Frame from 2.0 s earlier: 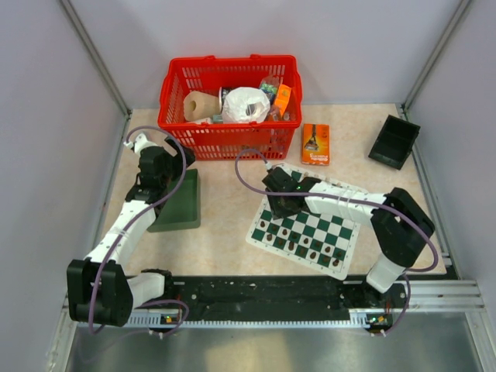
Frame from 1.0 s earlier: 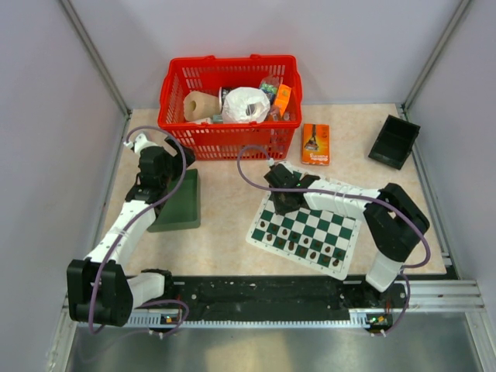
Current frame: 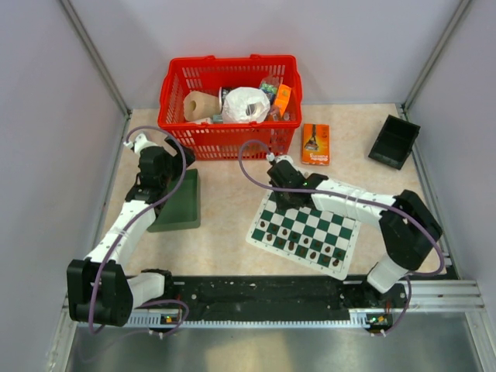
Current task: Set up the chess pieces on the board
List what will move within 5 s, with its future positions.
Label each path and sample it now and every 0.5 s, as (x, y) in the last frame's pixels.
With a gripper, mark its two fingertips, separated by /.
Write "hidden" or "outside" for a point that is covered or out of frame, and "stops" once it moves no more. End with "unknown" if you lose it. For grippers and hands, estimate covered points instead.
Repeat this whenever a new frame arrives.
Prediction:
dark chess piece: (279, 208) (258, 220) hidden hidden hidden hidden hidden (258, 233) stops
left gripper: (169, 139)/(194, 157) (169, 139)/(194, 157) (168, 139)/(193, 158) (166, 139)/(192, 158) (166, 139)/(191, 158) (166, 139)/(191, 158) (166, 139)/(191, 158) (166, 139)/(191, 158) (167, 131)/(192, 151) (170, 125)/(194, 145) (174, 125)/(197, 146)
right gripper: (277, 207)/(281, 210) (256, 218)/(261, 222) (255, 224)/(260, 227) (255, 229)/(260, 232) (255, 232)/(260, 235) (255, 232)/(260, 236) (255, 229)/(263, 235) (267, 199)/(277, 204) (287, 185)/(298, 190) (305, 181)/(317, 185) (324, 187)/(335, 192)

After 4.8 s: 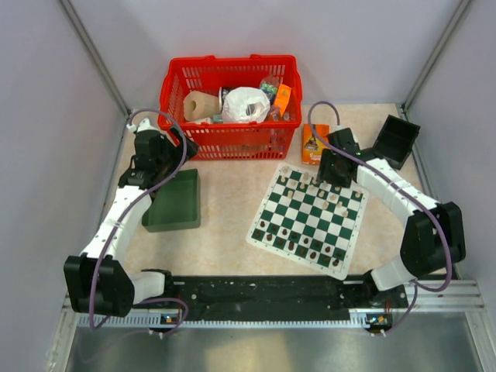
right gripper: (318, 182)/(329, 186) (335, 198)/(346, 204) (336, 198)/(345, 205) (336, 199)/(344, 205) (336, 200)/(344, 205) (336, 201)/(343, 205) (337, 200)/(343, 204) (338, 198)/(343, 202) stops

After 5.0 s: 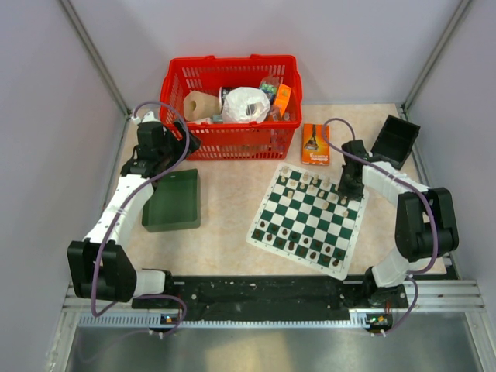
white chess pawn: (345, 213) (345, 213) (345, 213) (345, 213) (345, 213) (345, 213) (345, 213) (349, 209) (352, 205) stops
right gripper: (340, 196)/(346, 200) (337, 194)/(348, 199) (339, 204)/(350, 209) (339, 207)/(350, 213) (340, 208)/(349, 214) (341, 209)/(348, 213) (342, 209)/(348, 213) (346, 206)/(352, 209) (350, 201)/(356, 205) stops

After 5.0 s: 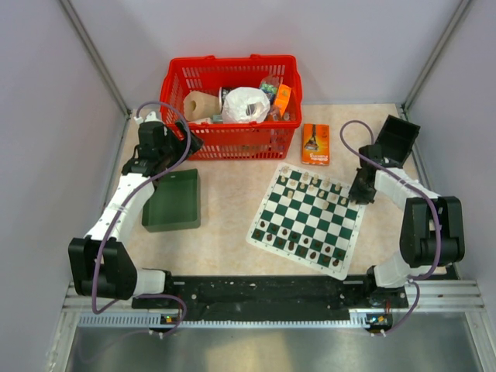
right gripper: (350, 201)/(356, 205) (351, 201)/(357, 205) (351, 200)/(357, 203) (351, 199)/(357, 203) (351, 199)/(357, 203) (351, 200)/(357, 204) (351, 200)/(357, 204) (351, 199)/(357, 203) (350, 194)/(358, 199) (347, 190)/(358, 196) (327, 187)/(339, 192)

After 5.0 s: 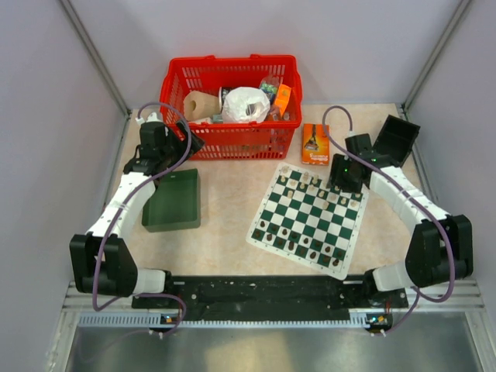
white chess piece: (325, 204) (325, 204) (325, 204) (325, 204) (325, 203) (326, 202) (347, 183) (350, 183) (350, 184) (348, 188) (347, 191)
right gripper: (328, 186)/(340, 191) (315, 197)/(328, 201) (316, 199)/(328, 203) (319, 200)/(328, 203) (321, 200)/(328, 203) (323, 199)/(329, 201) (344, 179)/(350, 182) (348, 178)/(353, 182) (347, 180)/(353, 184) (345, 183)/(351, 187) (344, 186)/(350, 190)

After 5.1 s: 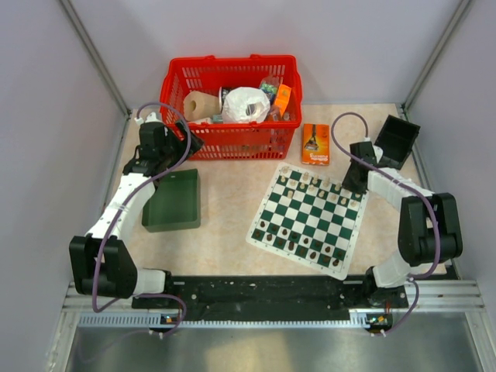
right gripper: (343, 187)/(350, 191) (341, 185)/(350, 190) (339, 181)/(350, 188) (329, 169)/(340, 175) (304, 177)/(316, 181) (289, 185)/(301, 189) (284, 190)/(295, 192) stops

